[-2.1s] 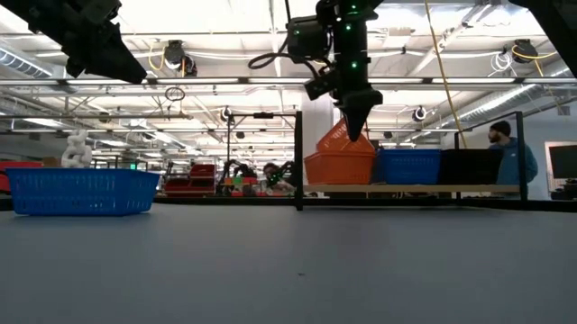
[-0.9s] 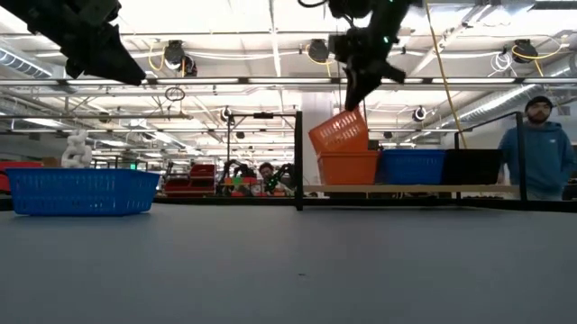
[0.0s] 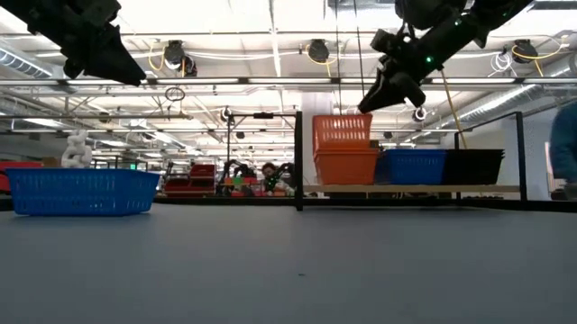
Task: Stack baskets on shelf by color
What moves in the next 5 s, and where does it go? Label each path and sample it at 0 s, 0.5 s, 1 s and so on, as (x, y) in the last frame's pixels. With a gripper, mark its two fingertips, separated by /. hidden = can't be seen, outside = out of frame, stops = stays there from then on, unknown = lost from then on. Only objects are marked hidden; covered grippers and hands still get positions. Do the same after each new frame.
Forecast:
orange plastic basket: (342, 137) (344, 148) (346, 159) stops
blue plastic basket: (82, 191) (82, 191) (82, 191) (82, 191) (77, 191) (83, 185) (109, 172) (170, 117) (298, 37) (386, 84) (405, 126)
right gripper: (358, 107)/(362, 112) (309, 100)/(313, 106) (260, 93)/(264, 99) (186, 137)/(194, 151) (151, 161)/(158, 177) (146, 166)/(152, 180) (145, 179)/(148, 187) (184, 132)/(188, 136) (303, 37)/(308, 40) (395, 83)/(398, 85) (415, 127)/(419, 129)

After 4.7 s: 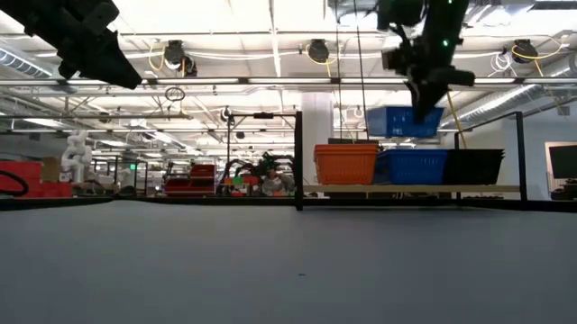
blue plastic basket: (405, 121) (406, 130) (407, 141) (409, 152) (411, 163) stops
left gripper: (142, 81)/(133, 88) (142, 81)/(133, 88) (152, 68)/(146, 76) (163, 56)/(159, 64) (173, 43)/(171, 52) (166, 59)/(165, 68) (158, 74)/(158, 85) (151, 90)/(151, 101) (141, 80)/(144, 90) (142, 97)/(144, 105) (143, 109)/(142, 114)
right gripper: (417, 121)/(420, 123) (415, 131)/(418, 132) (389, 94)/(390, 99) (364, 57)/(362, 66) (338, 20)/(334, 32) (374, 23)/(373, 32) (411, 26)/(411, 32) (447, 29)/(450, 32) (458, 40)/(459, 44) (461, 48)/(461, 53) (459, 55)/(459, 60)

